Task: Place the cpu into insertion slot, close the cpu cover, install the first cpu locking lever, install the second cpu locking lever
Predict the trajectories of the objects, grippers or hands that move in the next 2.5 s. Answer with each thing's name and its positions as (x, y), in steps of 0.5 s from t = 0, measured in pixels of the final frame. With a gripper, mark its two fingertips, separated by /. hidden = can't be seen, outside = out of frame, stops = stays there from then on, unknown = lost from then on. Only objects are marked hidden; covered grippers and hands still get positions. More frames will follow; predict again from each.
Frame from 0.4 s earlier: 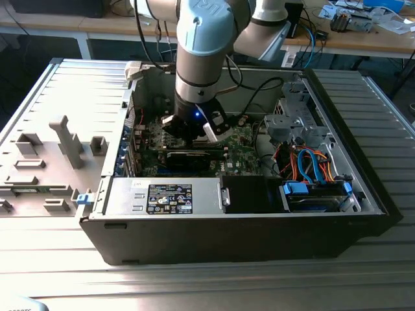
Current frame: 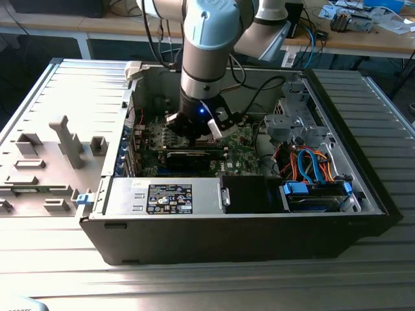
gripper: (192, 143)/(191, 143) (195, 140)/(195, 140) (198, 134)/(198, 134) (199, 136)/(199, 136) (199, 135)/(199, 135) (199, 132)/(199, 132)

